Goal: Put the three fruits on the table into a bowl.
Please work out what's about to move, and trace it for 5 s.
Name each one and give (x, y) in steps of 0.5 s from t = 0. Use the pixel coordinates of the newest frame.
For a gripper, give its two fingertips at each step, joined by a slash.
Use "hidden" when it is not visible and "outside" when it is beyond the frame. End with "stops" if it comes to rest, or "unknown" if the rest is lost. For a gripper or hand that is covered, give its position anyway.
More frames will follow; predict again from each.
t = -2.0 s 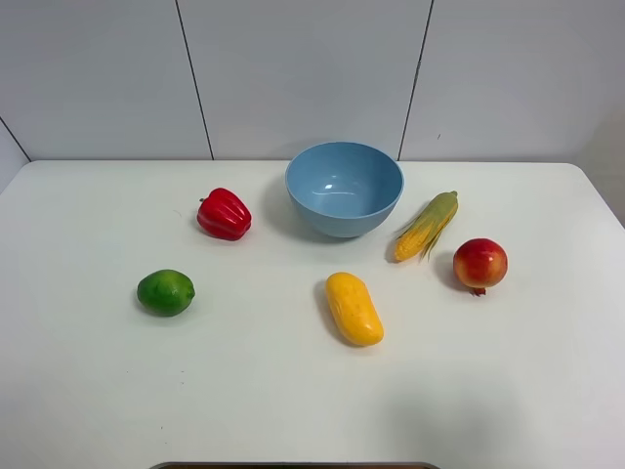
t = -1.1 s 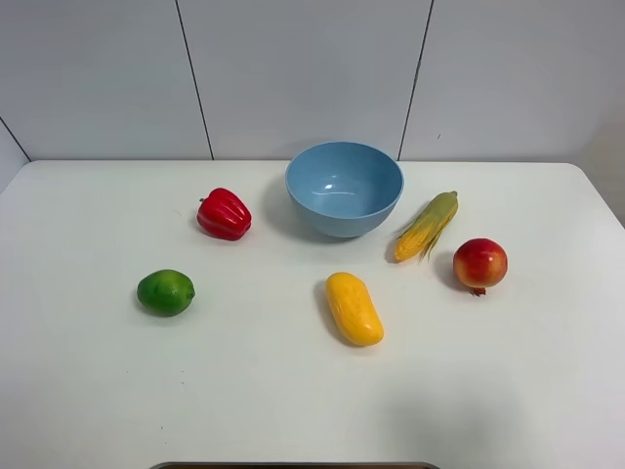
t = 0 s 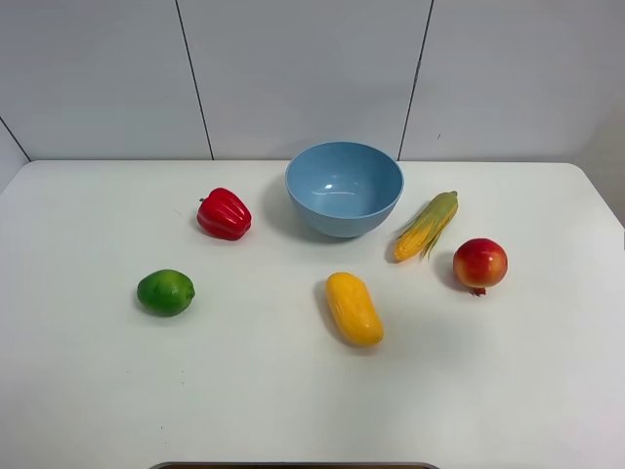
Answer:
red pomegranate: (479, 264) (479, 264) (479, 264) (479, 264) (479, 264) (479, 264) (479, 264) (479, 264) (479, 264) (481, 261) (489, 243)
right gripper: outside (558, 222)/(623, 217) (504, 217)/(584, 209) (481, 240)/(553, 234) (459, 263)/(522, 258) (450, 277)/(511, 272) (442, 282)/(503, 278) (444, 282)/(502, 278) (449, 281)/(498, 277) (450, 279)/(499, 274) (455, 260)/(507, 255)

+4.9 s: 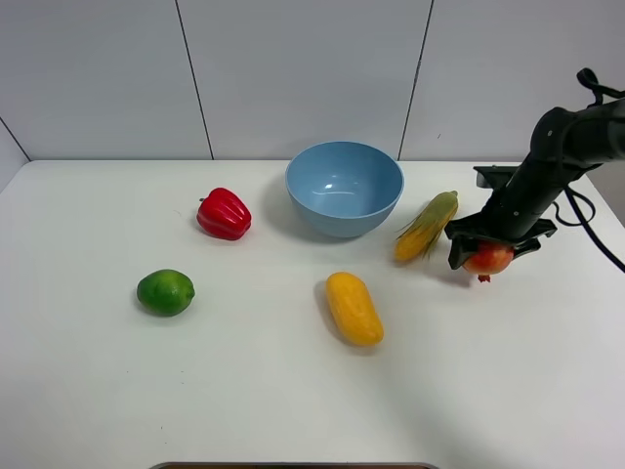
red pomegranate: (486, 251) (500, 203) (446, 151) (402, 126) (383, 171) (372, 191) (352, 188) (347, 192) (342, 195) (352, 204) (330, 198)
right gripper: (453, 268)/(505, 263) (460, 218)/(518, 212) (407, 166)/(462, 158) (365, 141)/(416, 132) (353, 183)/(397, 175) (350, 181)/(397, 171) (349, 184)/(399, 174) (354, 172)/(408, 163) (360, 161)/(417, 153) (323, 188)/(386, 169) (310, 248)/(387, 227)

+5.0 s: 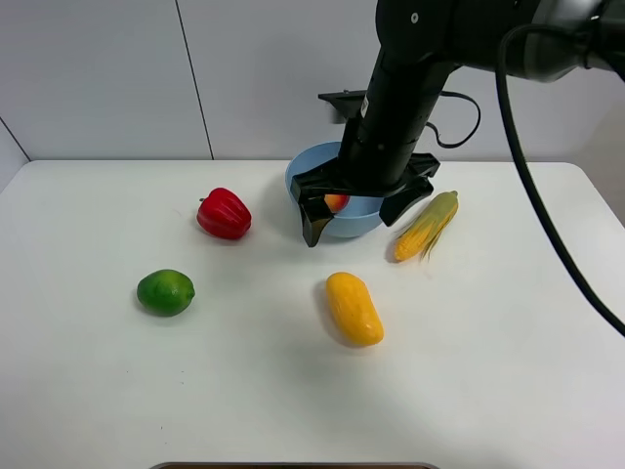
red pomegranate: (330, 198) hidden (338, 196) hidden hidden hidden (347, 202) stops
right gripper: (311, 246)/(387, 225) (306, 265)/(389, 248) (306, 281)/(389, 266) (309, 300)/(388, 285) (311, 314)/(387, 296) (312, 326)/(385, 307) (312, 336)/(383, 317) (314, 338)/(380, 320) (320, 337)/(375, 323) (325, 335)/(371, 324) (326, 335)/(370, 324)

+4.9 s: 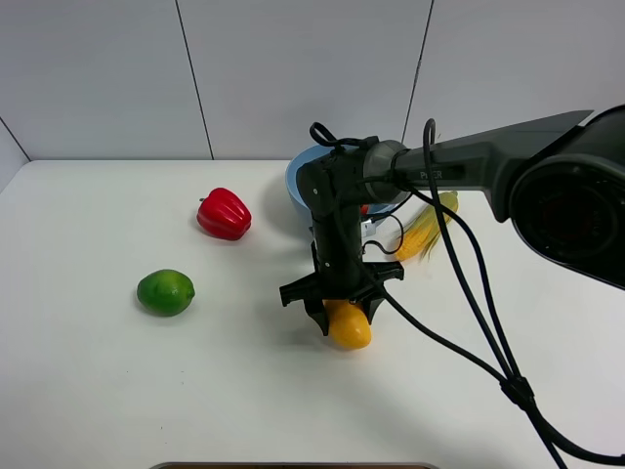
yellow mango: (346, 313) (347, 311) (346, 287) (346, 259) (355, 195) (365, 134) (349, 131) (342, 147) (335, 160) (326, 172) (327, 185)
right gripper: (326, 335)/(370, 324) (328, 334)/(372, 322) (324, 310)/(370, 299) (322, 281)/(371, 271) (331, 217)/(379, 209) (343, 157)/(389, 150) (330, 154)/(372, 147) (324, 169)/(364, 162) (323, 177)/(368, 169) (322, 183)/(375, 173) (337, 158)/(397, 145)

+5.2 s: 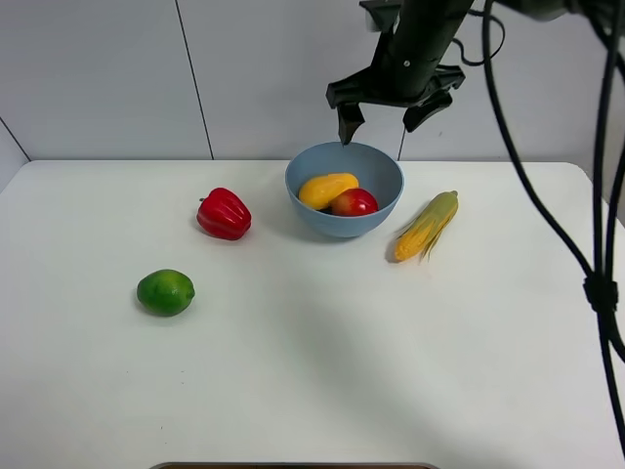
right gripper: (345, 145)/(408, 131) (383, 38)/(464, 33) (405, 0)/(492, 1) outside outside outside outside outside outside outside outside

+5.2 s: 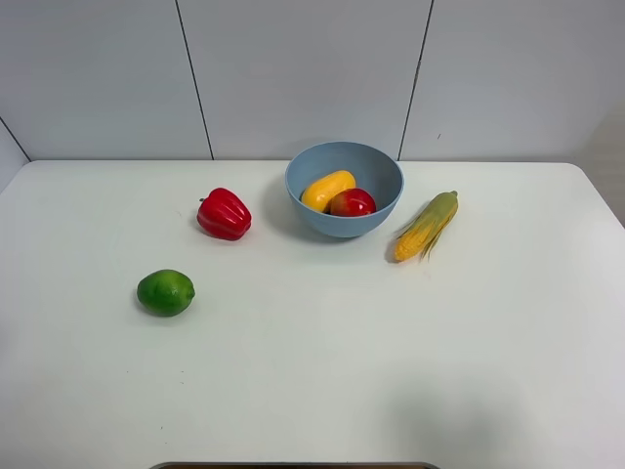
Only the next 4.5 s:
left gripper: outside (66, 275)/(1, 293) (105, 258)/(29, 274) (143, 248)/(73, 261) (174, 248)/(104, 259) (183, 263)/(112, 273) (186, 270)/(115, 277) (189, 276)/(120, 281) (193, 285)/(127, 288) (196, 299)/(132, 300)

